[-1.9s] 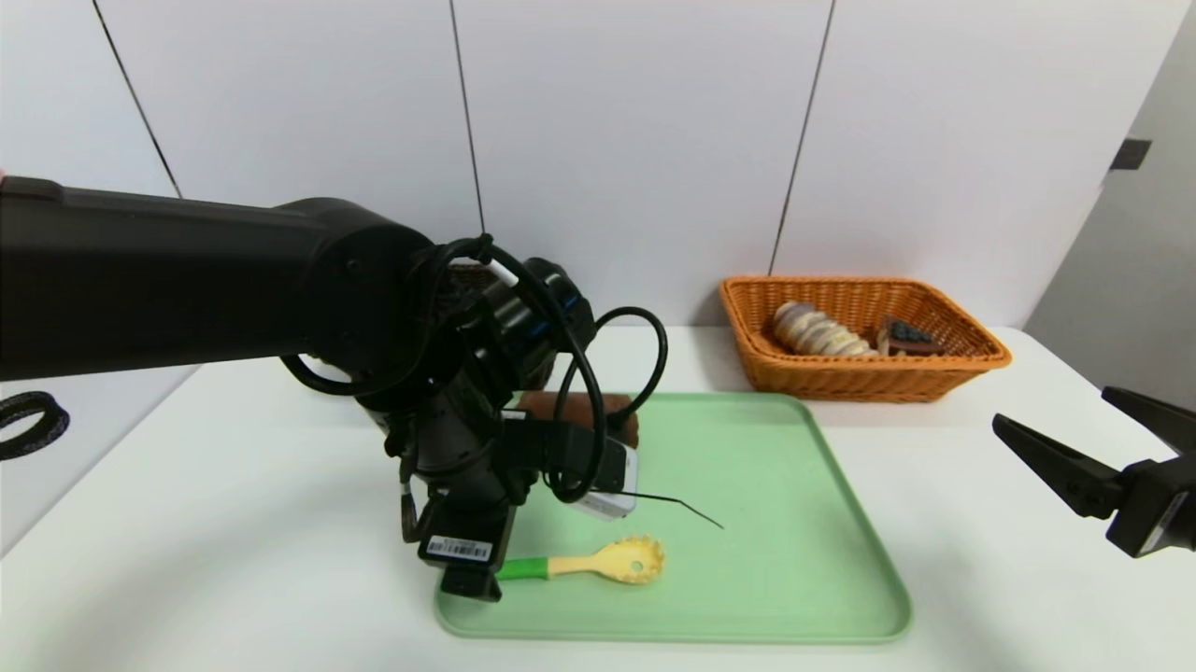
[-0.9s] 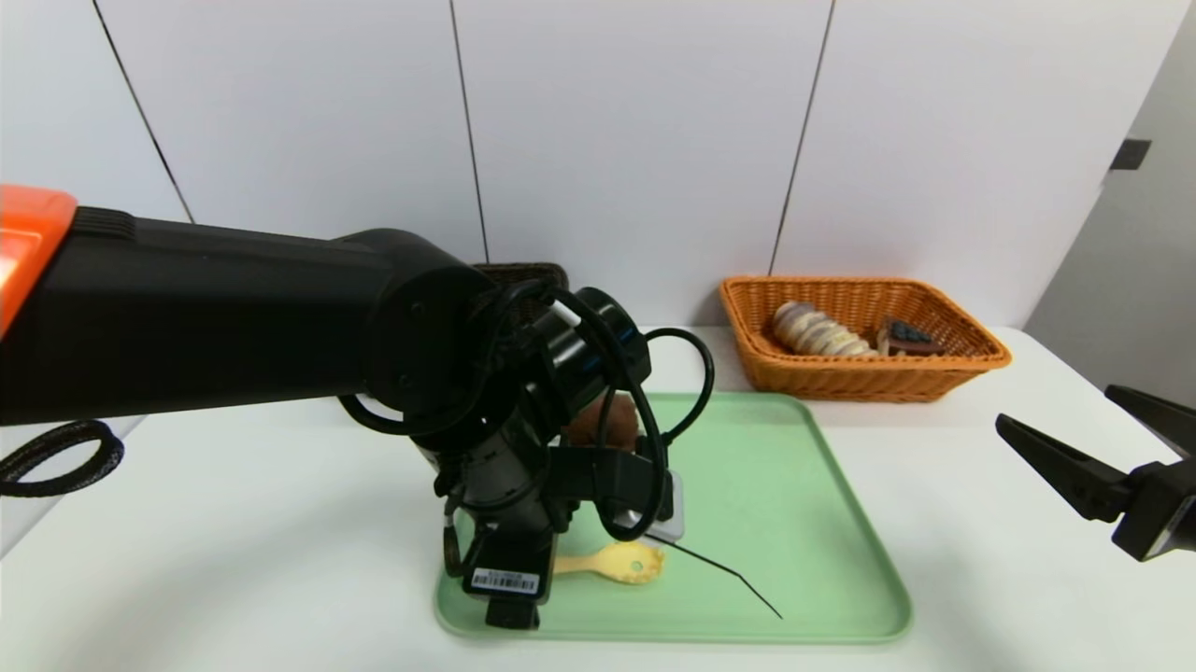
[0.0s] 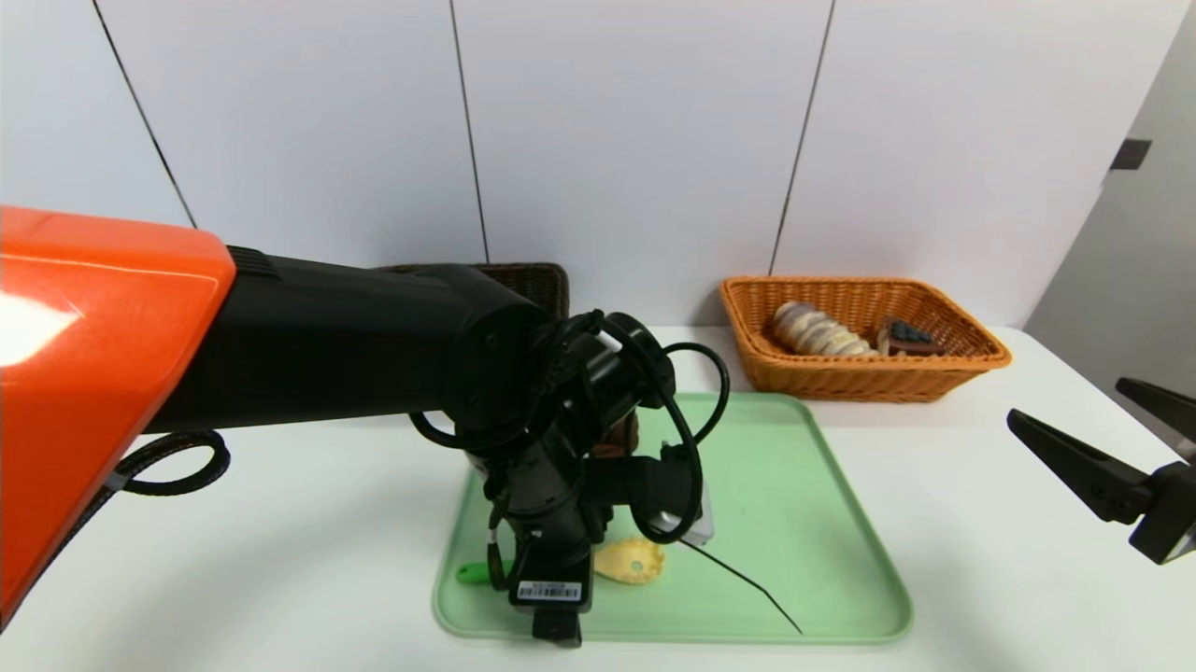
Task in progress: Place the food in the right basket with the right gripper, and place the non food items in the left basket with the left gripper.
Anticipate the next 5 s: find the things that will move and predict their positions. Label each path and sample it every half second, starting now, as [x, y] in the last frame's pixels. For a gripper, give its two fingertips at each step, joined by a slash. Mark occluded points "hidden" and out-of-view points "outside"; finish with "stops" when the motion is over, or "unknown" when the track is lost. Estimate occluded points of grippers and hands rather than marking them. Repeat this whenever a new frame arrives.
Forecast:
yellow pasta spoon with green handle: [564, 564] [564, 564] [564, 564] [564, 564] [564, 564] [564, 564] [564, 564] [564, 564] [564, 564] [564, 564] [574, 484]
robot's left gripper: [586, 514]/[579, 638] [588, 519]/[580, 644] [584, 514]/[576, 641] [582, 512]/[575, 633] [580, 513]/[575, 631] [578, 508]/[574, 624] [578, 498]/[574, 615] [579, 508]/[575, 623] [577, 516]/[573, 630] [573, 537]/[571, 593] [571, 561]/[571, 564]
robot's right gripper: [1030, 424]/[1139, 393] [1037, 423]/[1143, 389] [1030, 437]/[1134, 401] [1033, 438]/[1136, 402] [1036, 437]/[1135, 401] [1028, 444]/[1124, 406] [1025, 449]/[1121, 411] [1023, 451]/[1117, 413] [1018, 450]/[1111, 412] stops

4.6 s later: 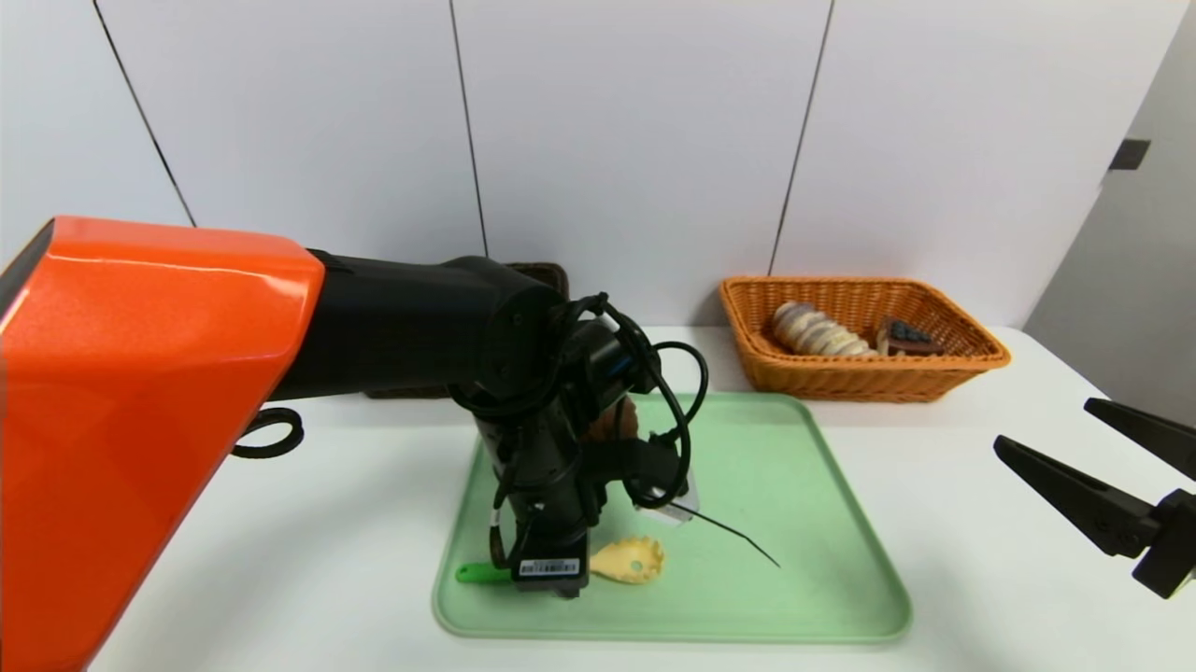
yellow pasta spoon with green handle: [564, 564] [577, 464] [589, 364] [591, 267] [461, 211] [391, 236] [386, 283] [389, 302] [387, 306] [387, 306] hidden
robot's left gripper: [573, 545]/[572, 585] [571, 560]/[570, 563] [617, 453]/[617, 456] [596, 254]/[598, 255] [444, 194]/[446, 194] [392, 227]/[394, 228] [379, 271]/[384, 271] [356, 260]/[403, 263] [358, 208]/[425, 211] [371, 227]/[452, 230] [424, 273]/[509, 293]
robot's right gripper: [1016, 451]/[1106, 414] [1016, 453]/[1107, 416] [1016, 454]/[1106, 417] [1017, 454]/[1107, 415] [1016, 453]/[1106, 413] [1016, 455]/[1106, 415] [1008, 456]/[1097, 414] [1006, 459]/[1096, 416] [1011, 443]/[1103, 399] [1030, 360]/[1138, 333] [1065, 327]/[1192, 318]

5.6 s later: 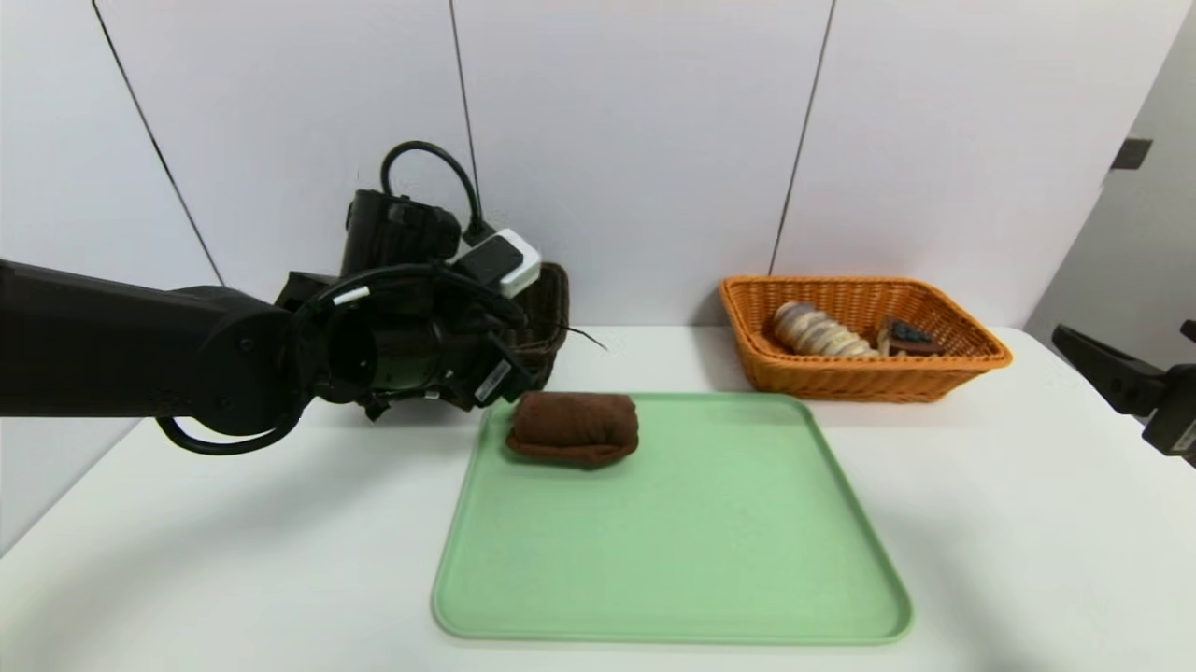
robot's left gripper: [475, 312]/[538, 370] [532, 330]/[551, 412] [548, 348]/[562, 432] [542, 347]/[556, 432] [499, 280]/[525, 357] [518, 305]/[534, 399] [568, 345]/[577, 448] [581, 379]/[590, 474] [589, 396]/[598, 487] [591, 408]/[600, 493] [589, 432]/[591, 456]
robot's right gripper: [1076, 338]/outside [1071, 361]/[1190, 359] [1057, 384]/[1171, 380] [1050, 396]/[1164, 391] [1048, 403]/[1160, 393] [1053, 413]/[1165, 401] [1056, 417]/[1165, 403] [1053, 421]/[1162, 407] [1051, 427]/[1160, 414] [1050, 436]/[1158, 422] [1045, 441]/[1152, 425]

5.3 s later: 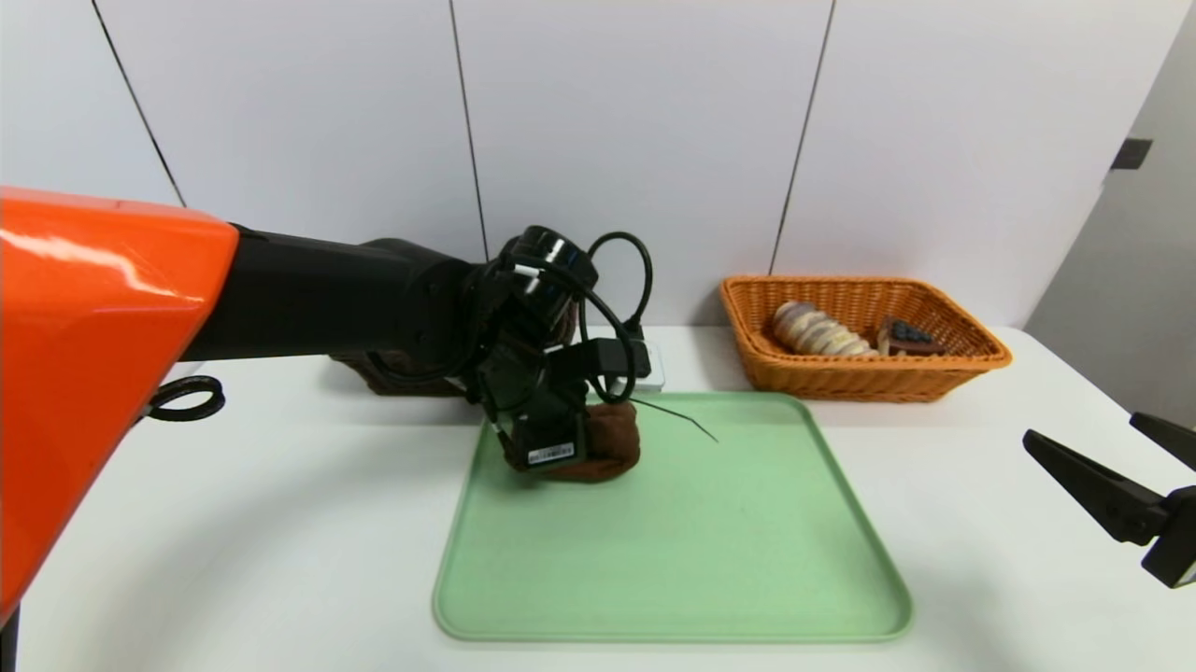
rolled brown towel: [574, 441] [551, 322] [499, 233] [393, 232] [407, 260] [421, 289] [432, 310] stops
robot's left gripper: [589, 428]/[590, 433] [604, 336]/[606, 342] [478, 196]/[483, 198] [383, 225]/[389, 225] [387, 250]/[424, 253] [371, 234]/[437, 239] [275, 190]/[366, 191] [61, 321]/[201, 298] outside/[6, 460] outside outside
robot's right gripper: [1046, 445]/[1152, 429] [1042, 452]/[1147, 432] [1043, 430]/[1145, 404] [1041, 432]/[1146, 401] [1041, 434]/[1147, 404] [1040, 434]/[1145, 404] [1052, 395]/[1161, 368] [1133, 435]/outside outside stops

